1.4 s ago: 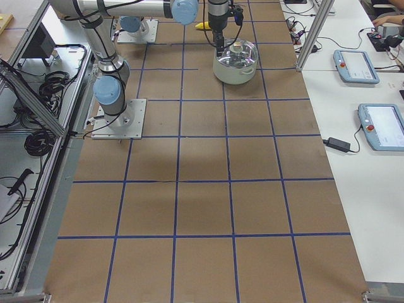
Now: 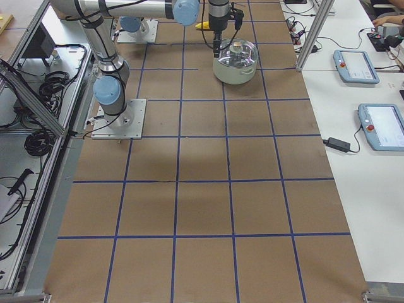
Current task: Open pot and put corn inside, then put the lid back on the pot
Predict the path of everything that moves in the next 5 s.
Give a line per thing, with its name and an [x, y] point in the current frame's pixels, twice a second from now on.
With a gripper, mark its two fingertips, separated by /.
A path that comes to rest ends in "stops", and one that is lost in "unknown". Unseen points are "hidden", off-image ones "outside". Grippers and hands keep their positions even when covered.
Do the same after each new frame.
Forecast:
robot's left gripper: outside outside outside outside/[219, 4] [219, 13]/[219, 20] [217, 17]/[217, 24] [215, 18]/[215, 25] [214, 20]/[214, 27] [215, 21]/[215, 28] [216, 24]/[216, 27] [218, 23]/[218, 24]
robot's right gripper: [218, 44]/[217, 57] [218, 45]/[217, 58] [218, 45]/[217, 58] [220, 47]/[219, 60] [229, 36]/[231, 48] [236, 34]/[241, 45] [235, 39]/[240, 50] [231, 41]/[236, 51] [231, 44]/[235, 50] [231, 45]/[235, 50] [233, 39]/[240, 50]

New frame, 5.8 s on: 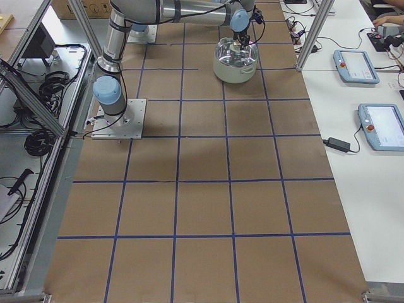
glass pot lid: [237, 52] [238, 52] [245, 56] [252, 60] [256, 64] [251, 71] [249, 77] [249, 78] [250, 78] [251, 78] [251, 65]
yellow corn cob: hidden hidden hidden hidden hidden hidden [242, 40] [240, 46] [239, 53] [237, 59] [238, 59]
robot's left gripper: [220, 15]/[220, 17] outside/[221, 0] outside outside [228, 1]/[229, 2] [242, 13]/[244, 13] [254, 37]/[257, 38] [247, 44]/[249, 45] [244, 43]/[246, 45] [242, 26]/[248, 32] outside
robot's right gripper: [235, 40]/[241, 50] [236, 43]/[240, 49] [239, 40]/[243, 45] [250, 38]/[254, 43] [257, 56]/[260, 64] [251, 63]/[253, 71] [251, 64]/[253, 72] [251, 65]/[254, 73] [251, 65]/[254, 74] [253, 65]/[256, 74] [254, 53]/[257, 61]

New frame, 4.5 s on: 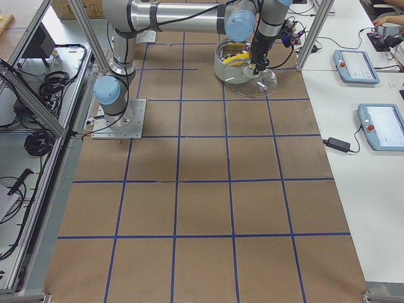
glass pot lid: [251, 79] [251, 66] [249, 54] [243, 47] [241, 49] [238, 51] stops
robot's left gripper: [243, 28]/[249, 34] outside outside outside outside outside outside/[216, 1] outside/[218, 1] stops
robot's right gripper: [253, 65]/[256, 74] [254, 55]/[257, 62] [250, 43]/[253, 49] [246, 36]/[248, 42] [242, 41]/[244, 47] [240, 41]/[242, 47] stops

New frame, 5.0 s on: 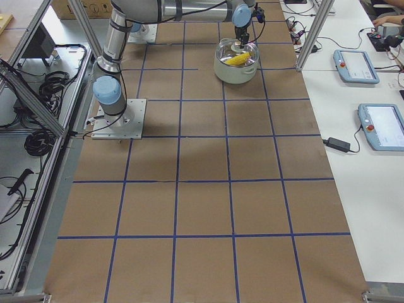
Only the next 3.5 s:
robot's right gripper: [238, 39]/[242, 48] [240, 38]/[244, 48] [252, 39]/[256, 49] [254, 41]/[258, 54] [242, 38]/[246, 52] [226, 37]/[229, 51] [217, 39]/[220, 53] [216, 40]/[219, 54]

